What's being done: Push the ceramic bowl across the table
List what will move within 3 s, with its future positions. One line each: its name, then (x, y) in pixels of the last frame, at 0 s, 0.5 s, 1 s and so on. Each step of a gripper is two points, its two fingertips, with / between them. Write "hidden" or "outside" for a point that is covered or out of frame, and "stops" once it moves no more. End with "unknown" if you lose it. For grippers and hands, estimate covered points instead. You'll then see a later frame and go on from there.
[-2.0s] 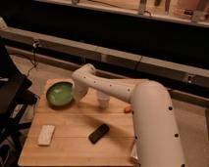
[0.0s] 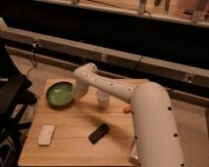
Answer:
green ceramic bowl: (60, 94) (60, 94) (60, 94) (60, 94) (60, 94) (57, 93) (54, 92)
robot's right gripper: (78, 99)/(77, 99) (77, 99)/(76, 99) (77, 99)/(76, 98) (77, 99)/(76, 98) (77, 99)/(76, 98) (73, 99)/(72, 98) (69, 98)/(68, 98)

